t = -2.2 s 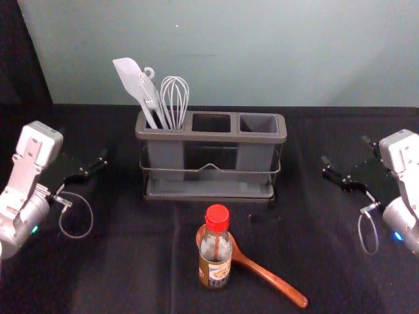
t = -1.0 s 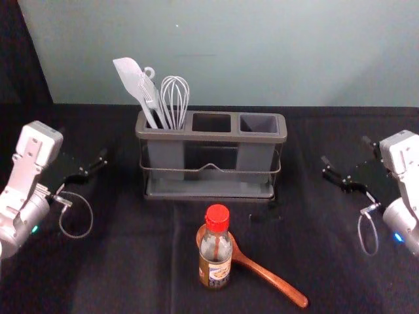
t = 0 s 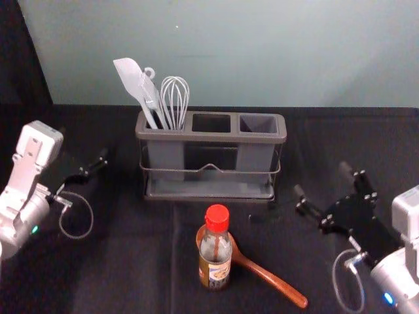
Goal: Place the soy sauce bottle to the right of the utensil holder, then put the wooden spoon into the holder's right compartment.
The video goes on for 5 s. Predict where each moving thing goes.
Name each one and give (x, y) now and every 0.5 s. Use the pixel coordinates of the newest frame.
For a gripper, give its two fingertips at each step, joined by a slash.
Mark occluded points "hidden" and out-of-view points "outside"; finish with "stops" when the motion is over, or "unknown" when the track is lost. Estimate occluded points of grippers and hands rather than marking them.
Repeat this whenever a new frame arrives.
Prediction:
soy sauce bottle with red cap: (215, 249) (215, 249) (215, 249) (215, 249) (215, 249) (215, 249) (216, 248) (217, 247) (217, 247) (217, 247) (222, 239)
robot's right gripper: (301, 189)/(344, 167) (256, 213)/(296, 185) (240, 228)/(278, 197) (219, 235)/(257, 202) (195, 230)/(232, 196) (190, 227)/(225, 194) (197, 219)/(217, 200) (200, 217)/(215, 203) (200, 216)/(215, 203) (200, 216)/(215, 203) (205, 213)/(220, 200)

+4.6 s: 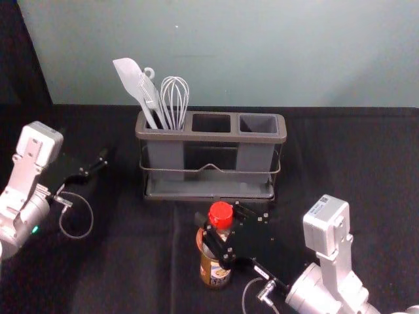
soy sauce bottle with red cap: (217, 247) (223, 237) (266, 220) (307, 200) (314, 182) (310, 167) (308, 160) (302, 158) stops
robot's right gripper: (200, 216)/(215, 203) (208, 207)/(223, 194) (252, 187)/(268, 174) (297, 167)/(313, 157) (305, 151)/(320, 142) (302, 136)/(316, 127) (300, 130)/(314, 122) (297, 123)/(310, 116) (292, 116)/(321, 102) (291, 114)/(327, 95) (261, 134)/(299, 112)

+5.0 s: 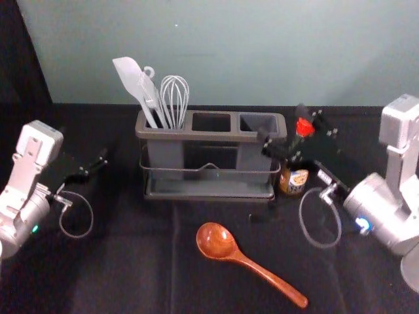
wooden spoon: (246, 262) (246, 262) (246, 262) (246, 262) (246, 262) (246, 262) (246, 262) (246, 262) (246, 262) (247, 255) (267, 218)
robot's right gripper: (261, 134)/(299, 112) (204, 195)/(238, 168) (190, 219)/(222, 192) (190, 219)/(222, 191) (197, 229)/(231, 202) (197, 241)/(231, 215) (198, 249)/(231, 223) (200, 257)/(232, 230) (200, 260)/(231, 233) (203, 253)/(230, 229) (226, 205)/(259, 184)

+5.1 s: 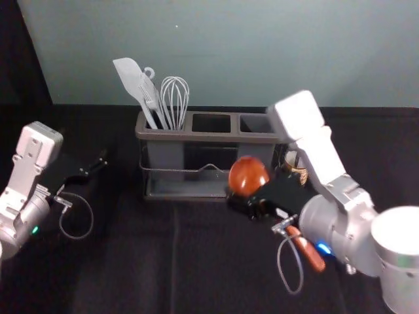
wooden spoon: (272, 209) (283, 165) (287, 148) (286, 147) (287, 127) (287, 64) (273, 49) (262, 45) (256, 58) (254, 80) (250, 100)
robot's right gripper: (232, 193)/(266, 172) (248, 144)/(289, 124) (253, 129)/(298, 107) (252, 129)/(297, 107) (255, 110)/(302, 87) (260, 31)/(306, 14) (249, 6)/outside (238, 10)/(272, 2) (233, 26)/(266, 19) (232, 49)/(264, 41) (231, 71)/(263, 64)

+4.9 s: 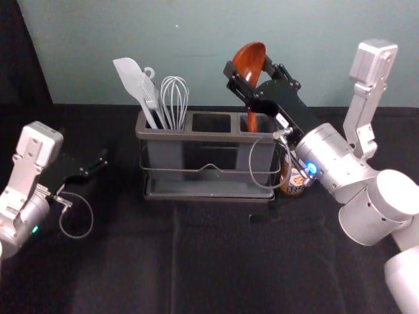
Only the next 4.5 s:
wooden spoon: (251, 97) (248, 111) (248, 124) (248, 132) stops
robot's right gripper: (231, 67)/(263, 60) (230, 86)/(261, 78) (230, 87)/(262, 80) (231, 54)/(271, 44) (249, 13)/(292, 2) outside (348, 74)/(390, 69) (335, 116)/(372, 111) (330, 120)/(367, 115) (331, 119)/(367, 114)

